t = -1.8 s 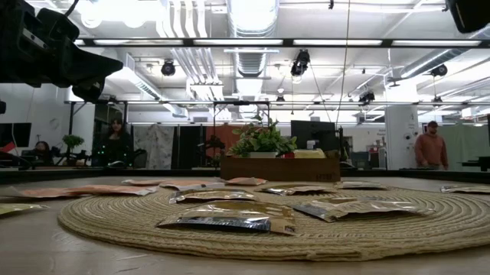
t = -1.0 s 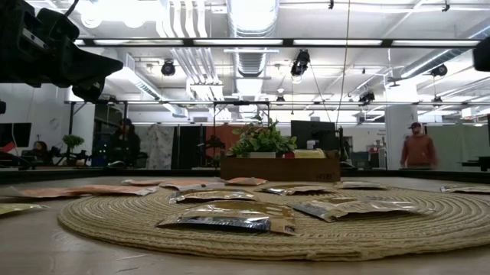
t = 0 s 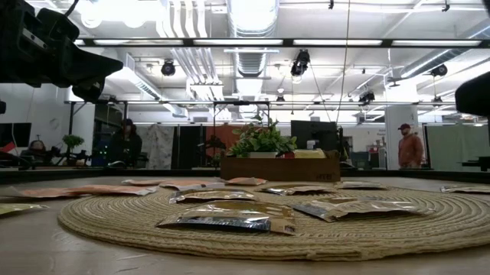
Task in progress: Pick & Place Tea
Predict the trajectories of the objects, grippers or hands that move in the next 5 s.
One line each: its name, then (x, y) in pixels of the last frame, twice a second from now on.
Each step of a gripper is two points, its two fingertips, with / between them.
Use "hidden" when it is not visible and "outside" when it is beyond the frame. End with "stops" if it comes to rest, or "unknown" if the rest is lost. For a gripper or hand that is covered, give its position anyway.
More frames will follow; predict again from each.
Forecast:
yellow tea packet: hidden hidden hidden (447, 135) (411, 128) (352, 115) (317, 108) (315, 120) (305, 138) (310, 146) (313, 152)
robot's right gripper: outside outside outside outside (374, 115)/(374, 115) (328, 103)/(328, 103) (319, 104)/(319, 104) (314, 114)/(314, 114) (305, 132)/(305, 132) (312, 139)/(312, 139) (314, 143)/(314, 143)

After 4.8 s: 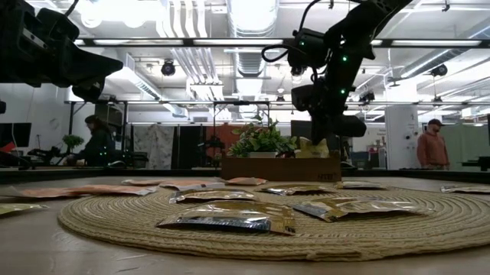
robot's right gripper: (314, 143)/(314, 143) (314, 146)/(314, 145) (314, 143)/(311, 137) (322, 95)/(321, 92) (390, 101)/(378, 103) (472, 73)/(449, 85) outside outside outside outside outside

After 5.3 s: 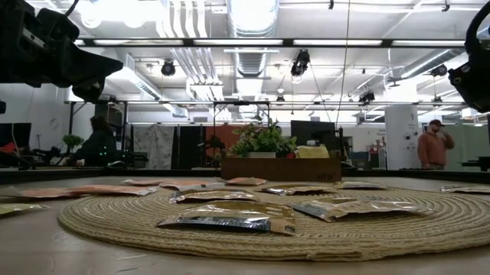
yellow tea packet: hidden hidden hidden (400, 98) (335, 101) (318, 112) (316, 123) (314, 135) (314, 144) (315, 147) (313, 148)
robot's right gripper: outside outside outside (360, 89)/(361, 89) (324, 97)/(324, 97) (310, 105)/(310, 105) (308, 119)/(308, 119) (315, 125)/(315, 125) (314, 138)/(314, 138) stops

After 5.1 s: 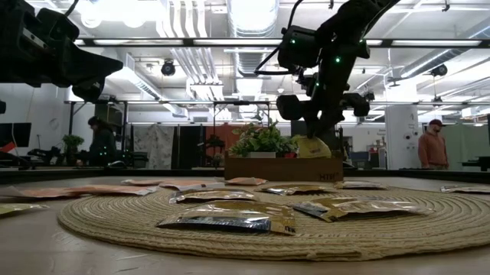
robot's right gripper: (309, 137)/(316, 136) (306, 136)/(319, 134) (301, 118)/(311, 116) (294, 98)/(294, 98) (313, 116)/(313, 116) (315, 139)/(315, 139) (312, 154)/(312, 154) (315, 160)/(315, 160) (315, 154)/(315, 154) (316, 104)/(316, 104) (372, 82)/(372, 82)

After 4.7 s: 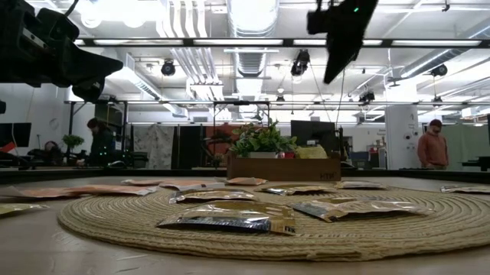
robot's right gripper: (326, 84)/(326, 84) (405, 89)/(405, 89) outside outside outside outside outside outside outside outside outside

